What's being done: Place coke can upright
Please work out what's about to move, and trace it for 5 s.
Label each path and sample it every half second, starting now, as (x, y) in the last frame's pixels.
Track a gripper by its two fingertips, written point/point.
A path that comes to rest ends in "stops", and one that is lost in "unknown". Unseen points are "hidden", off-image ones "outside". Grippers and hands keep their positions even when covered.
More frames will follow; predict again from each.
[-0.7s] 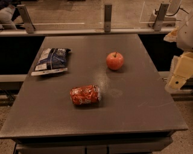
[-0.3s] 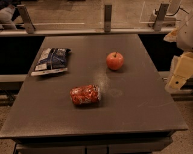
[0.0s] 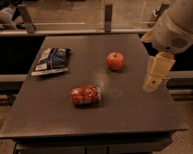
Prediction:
robot gripper: (147, 90)/(142, 39) (104, 93)/(95, 44) (86, 94)/(77, 45) (83, 103)/(77, 57) (81, 111)/(76, 66) (79, 118)/(76, 73) (78, 125)/(75, 79) (80, 124)/(78, 82) (80, 118)/(79, 89) (80, 113)/(79, 94) (82, 105)/(81, 87)

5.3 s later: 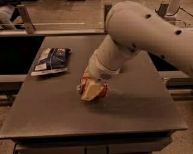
red coke can: (92, 88) (98, 81) (100, 80) (101, 80) (98, 81) (96, 82) (95, 83) (94, 85) (94, 87) (97, 86) (97, 86)
robot gripper: (84, 99)/(84, 80) (90, 90)/(89, 73) (93, 88)/(91, 70) (94, 87)/(92, 69) (91, 88)/(90, 70) (89, 88)/(88, 71) (88, 90)/(87, 72) (88, 92)/(86, 73) (88, 94)/(86, 74) (96, 107)/(90, 64) (108, 108)/(103, 58)

